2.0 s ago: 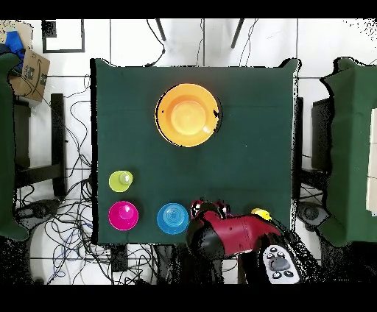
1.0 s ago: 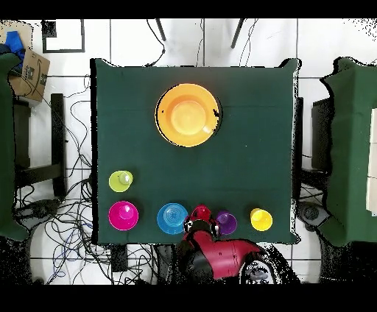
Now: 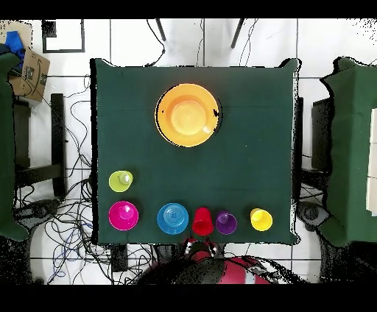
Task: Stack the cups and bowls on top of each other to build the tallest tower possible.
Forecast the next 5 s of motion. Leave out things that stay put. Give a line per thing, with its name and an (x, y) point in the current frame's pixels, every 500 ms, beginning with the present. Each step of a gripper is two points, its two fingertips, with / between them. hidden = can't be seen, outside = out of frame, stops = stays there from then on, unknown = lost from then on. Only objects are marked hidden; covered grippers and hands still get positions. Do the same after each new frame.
gripper: (193, 235)/(204, 237) (193, 245)/(203, 248) (191, 246)/(202, 248) (188, 246)/(199, 247) (187, 247)/(198, 249) (191, 247)/(202, 249) (194, 247)/(204, 248) (194, 244)/(204, 246) (195, 239)/(205, 240) (196, 232)/(206, 234) (195, 228)/(206, 229)

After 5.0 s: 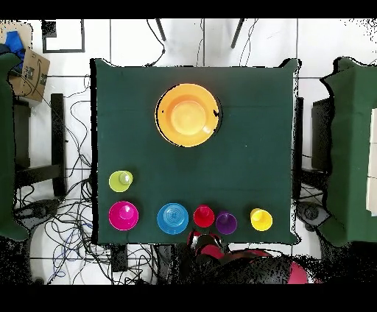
red plastic cup: (204, 216) (204, 216) (204, 215) (205, 211) (209, 201) (210, 192) (213, 190) (214, 191) (217, 192) (222, 193) (228, 196)
gripper: (195, 228)/(206, 229) (196, 226)/(206, 227) (199, 224)/(204, 225) (203, 220)/(203, 220) (207, 213)/(207, 213) (212, 206)/(212, 206) (212, 202)/(212, 202) (212, 198)/(212, 198) (220, 197)/(220, 197) (237, 203)/(237, 203) (230, 205)/(230, 205)

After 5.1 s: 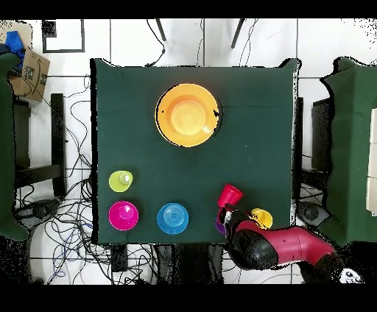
gripper: (228, 205)/(228, 205) (217, 206)/(217, 206) (224, 221)/(224, 221) (231, 228)/(231, 228) (213, 236)/(213, 236) (198, 240)/(198, 240) (204, 246)/(204, 246) (217, 247)/(217, 247) (225, 243)/(225, 243) (227, 238)/(227, 238) (225, 237)/(225, 237)

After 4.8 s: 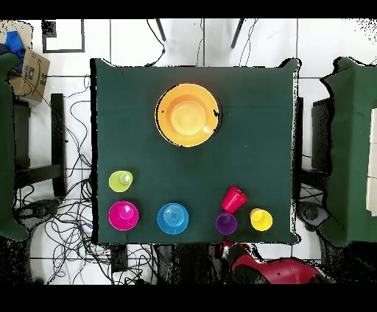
red plastic cup: (234, 200) (234, 200) (234, 198) (233, 194) (228, 191) (226, 190) (232, 193) (238, 197) (241, 199) stops
purple plastic cup: (226, 223) (226, 223) (226, 221) (224, 217) (219, 213) (210, 207) (206, 199) (208, 190) (210, 184) (209, 186) (208, 191)
gripper: (226, 237)/(226, 237) (224, 236)/(224, 236) (225, 230)/(225, 230) (227, 228)/(227, 228) (227, 222)/(227, 222) (225, 220)/(225, 220) (228, 218)/(228, 218) (232, 217)/(232, 217) (234, 208)/(234, 208) (240, 187)/(240, 187) (246, 165)/(246, 165)

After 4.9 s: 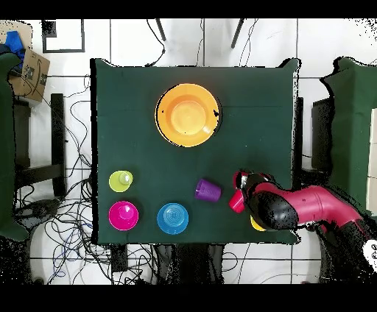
red plastic cup: (242, 200) (242, 200) (242, 200) (242, 200) (242, 200) (242, 200) (242, 200) (241, 201) (240, 206) (237, 210) (236, 211)
gripper: (245, 168)/(245, 168) (252, 160)/(252, 160) (247, 164)/(247, 164) (238, 174)/(238, 174) (232, 178)/(237, 178) (231, 180)/(240, 179) (231, 180)/(241, 180) (238, 193)/(248, 194) (235, 201)/(245, 202) (232, 204)/(241, 204) (229, 205)/(238, 204)

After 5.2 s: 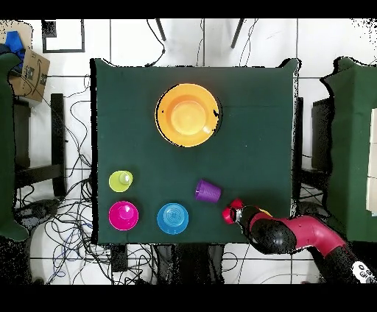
red plastic cup: (235, 212) (235, 214) (239, 213) (247, 213) (254, 208) (247, 203) (219, 181) (196, 149) (193, 128) (185, 104) (174, 80)
large orange bowl: (187, 115) (187, 115) (187, 115) (187, 115) (187, 115) (187, 115) (187, 115) (187, 115) (187, 115) (186, 113) (183, 109)
gripper: (229, 205)/(238, 204) (232, 205)/(233, 205) (231, 206)/(232, 206) (237, 211)/(237, 211) (245, 204)/(245, 204) (237, 197)/(237, 197) (207, 183)/(207, 183) (187, 149)/(187, 149) (182, 129)/(182, 129) (173, 98)/(173, 98) (161, 74)/(161, 74)

